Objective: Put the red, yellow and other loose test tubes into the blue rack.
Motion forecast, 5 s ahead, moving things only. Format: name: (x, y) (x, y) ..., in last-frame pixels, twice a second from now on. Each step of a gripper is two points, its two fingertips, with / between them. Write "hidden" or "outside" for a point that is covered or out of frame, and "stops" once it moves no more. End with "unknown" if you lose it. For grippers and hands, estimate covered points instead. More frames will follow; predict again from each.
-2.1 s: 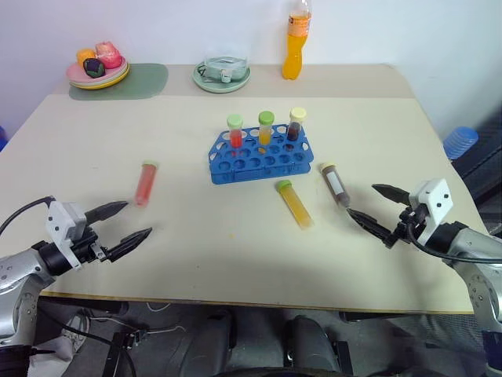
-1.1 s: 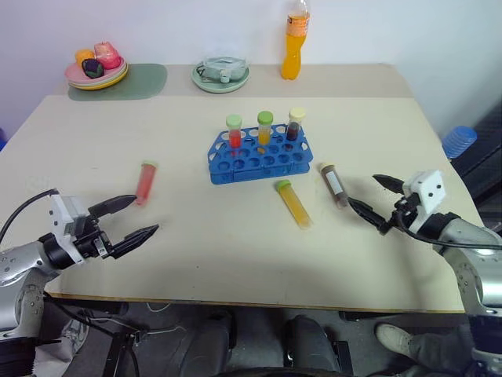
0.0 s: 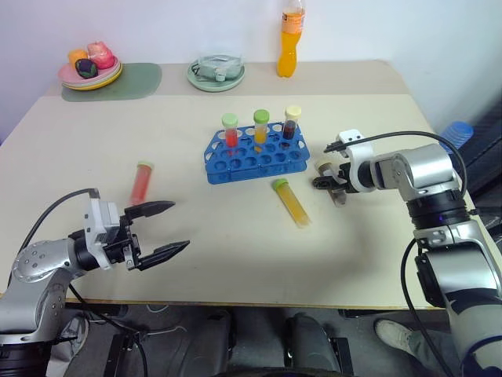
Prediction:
dark liquid test tube with cream cap: (331, 183) (329, 178) (317, 167) (296, 134) (296, 127) (285, 133) (291, 132) (290, 131) (289, 134) (308, 158) (332, 189)
red test tube with light green cap: (141, 184) (135, 187) (140, 185) (140, 185) (138, 185) (134, 187) (134, 187) (131, 188) (131, 188) (135, 187) (140, 185)
left gripper: (176, 203)/(190, 242) (175, 207)/(191, 243) (177, 199)/(194, 236) (178, 189)/(197, 223) (175, 183)/(197, 214) (172, 182)/(195, 211) (169, 182)/(194, 212) (170, 184)/(195, 214) (169, 180)/(195, 210) (177, 181)/(200, 211) (182, 182)/(204, 213)
right gripper: (313, 183)/(340, 173) (319, 178)/(333, 172) (304, 163)/(319, 156) (284, 123)/(303, 120) (287, 113)/(306, 114) (276, 119)/(294, 121) (283, 119)/(301, 119) (282, 118)/(300, 120) (282, 121)/(300, 123) (298, 149)/(314, 146) (318, 187)/(331, 178)

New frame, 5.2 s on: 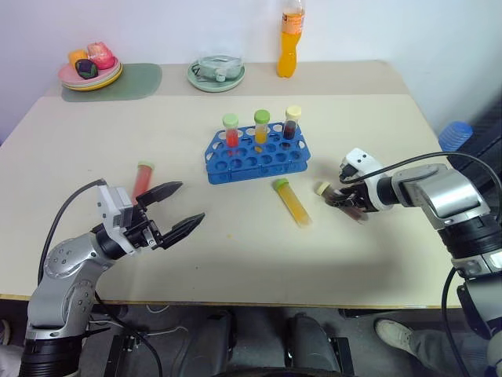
dark liquid test tube with cream cap: (341, 202) (344, 203) (339, 201) (329, 197) (299, 156) (297, 142) (295, 127) (290, 131) (288, 131) (285, 135) (284, 141)
yellow test tube with green cap: (292, 203) (294, 203) (295, 203) (293, 203) (291, 201) (286, 200) (281, 200) stops
red test tube with light green cap: (142, 184) (144, 183) (144, 183) (143, 183) (140, 184) (136, 185) (131, 186) stops
left gripper: (184, 183)/(206, 214) (182, 188)/(205, 218) (182, 193)/(205, 222) (183, 195)/(205, 225) (183, 191)/(205, 220) (175, 183)/(199, 211) (166, 175)/(193, 201) stops
right gripper: (325, 202)/(338, 191) (328, 207)/(341, 191) (324, 206)/(337, 189) (316, 199)/(328, 185) (289, 156)/(305, 146) (288, 137)/(306, 133) (288, 119)/(307, 120) (282, 123)/(300, 123) (279, 124)/(297, 123) (277, 128)/(294, 126) (271, 131)/(294, 123)

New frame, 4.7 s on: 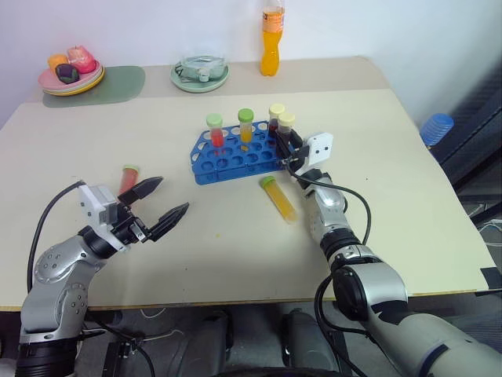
yellow test tube with green cap: (278, 200) (280, 200) (280, 199) (282, 199) (281, 199) (285, 195) (275, 189) (259, 161) (261, 126) (256, 130) (250, 134)
left gripper: (163, 177)/(189, 203) (166, 178)/(191, 204) (177, 177)/(198, 204) (184, 177)/(203, 207) (184, 182)/(202, 211) (182, 187)/(202, 216) (180, 187)/(200, 216) (173, 185)/(194, 213) (161, 176)/(184, 202) (157, 174)/(182, 198) (153, 171)/(180, 195)
right gripper: (275, 130)/(292, 130) (267, 132)/(296, 118) (298, 172)/(321, 154) (278, 186)/(302, 173) (274, 189)/(295, 178) (277, 195)/(291, 185) (264, 192)/(277, 180) (248, 162)/(264, 151) (251, 119)/(268, 114) (245, 124)/(262, 119) (239, 129)/(256, 123)

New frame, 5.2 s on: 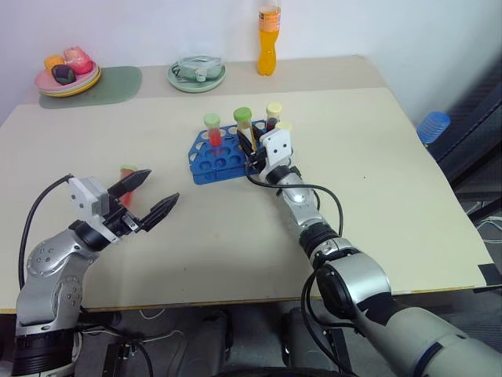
yellow test tube with green cap: (247, 136) (247, 134) (248, 135) (248, 135) (249, 136) (248, 136) (248, 138) (249, 147) (253, 149) (259, 148) (259, 148)
left gripper: (151, 170)/(180, 193) (151, 171)/(180, 194) (151, 171)/(180, 194) (152, 171)/(181, 194) (153, 171)/(181, 195) (150, 177)/(179, 200) (150, 180)/(178, 203) (160, 171)/(186, 194) (158, 170)/(185, 187) (135, 166)/(150, 171) (123, 166)/(147, 173)
right gripper: (237, 130)/(253, 125) (237, 128)/(253, 124) (238, 129)/(254, 125) (239, 130)/(255, 125) (238, 131)/(255, 126) (238, 130)/(254, 126) (237, 131)/(256, 126) (238, 144)/(261, 130) (253, 163)/(273, 140) (282, 172)/(296, 139) (283, 171)/(296, 134)

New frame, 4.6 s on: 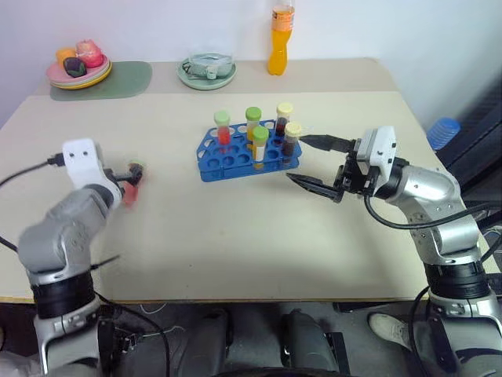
dark liquid test tube with cream cap: (290, 143) (290, 142) (287, 142) (294, 143) (300, 144) (299, 144) stops
red test tube with light green cap: (133, 184) (132, 184) (136, 184) (139, 166) (167, 139) (219, 135) (233, 137) (236, 140) (237, 144) (238, 147) (233, 151)
left gripper: (130, 166)/(142, 169) (122, 166)/(148, 174) (127, 171)/(149, 175) (131, 154)/(151, 155) (158, 123)/(179, 125) (213, 118)/(232, 124) (226, 122)/(245, 126) (230, 125)/(250, 131) (232, 127)/(253, 136) (234, 130)/(256, 141) (199, 149)/(226, 168)
right gripper: (285, 174)/(299, 138) (282, 170)/(295, 134) (283, 165)/(297, 130) (288, 170)/(304, 138) (298, 178)/(317, 150) (310, 180)/(331, 153) (311, 175)/(333, 149) (314, 180)/(337, 155) (319, 188)/(340, 163) (323, 196)/(344, 171) (319, 196)/(340, 174)

